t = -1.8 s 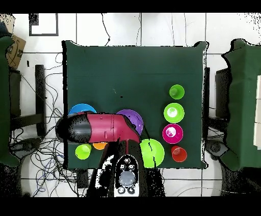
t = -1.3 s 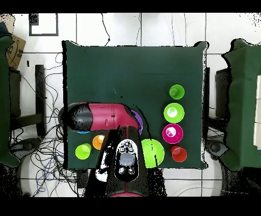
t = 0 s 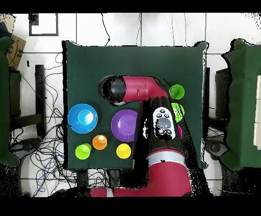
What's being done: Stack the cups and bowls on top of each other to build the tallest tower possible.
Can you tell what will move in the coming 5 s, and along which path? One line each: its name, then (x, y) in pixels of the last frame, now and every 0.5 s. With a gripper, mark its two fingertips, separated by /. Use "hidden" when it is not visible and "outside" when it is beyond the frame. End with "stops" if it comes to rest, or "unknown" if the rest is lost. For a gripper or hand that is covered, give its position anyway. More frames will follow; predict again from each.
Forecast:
gripper: (118, 91)/(126, 90) (118, 92)/(126, 90) (115, 90)/(123, 89) (112, 89)/(120, 87) (117, 90)/(125, 88) (129, 94)/(139, 93) (137, 104)/(147, 103) (132, 103)/(142, 101) (127, 104)/(135, 102) (118, 108)/(126, 105) (112, 111)/(120, 108)

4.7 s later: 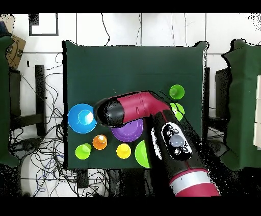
gripper: (112, 111)/(120, 108) (114, 111)/(122, 108) (125, 107)/(133, 104) (130, 103)/(139, 101) (128, 104)/(137, 101) (129, 109)/(137, 105) (128, 109)/(135, 104) (128, 99)/(135, 94) (127, 85)/(134, 80) (128, 81)/(136, 76) (132, 82)/(139, 77)

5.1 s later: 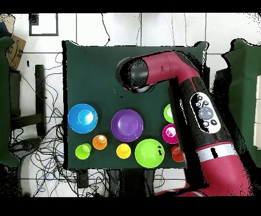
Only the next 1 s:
gripper: (133, 82)/(140, 78) (132, 83)/(139, 78) (132, 76)/(139, 72)

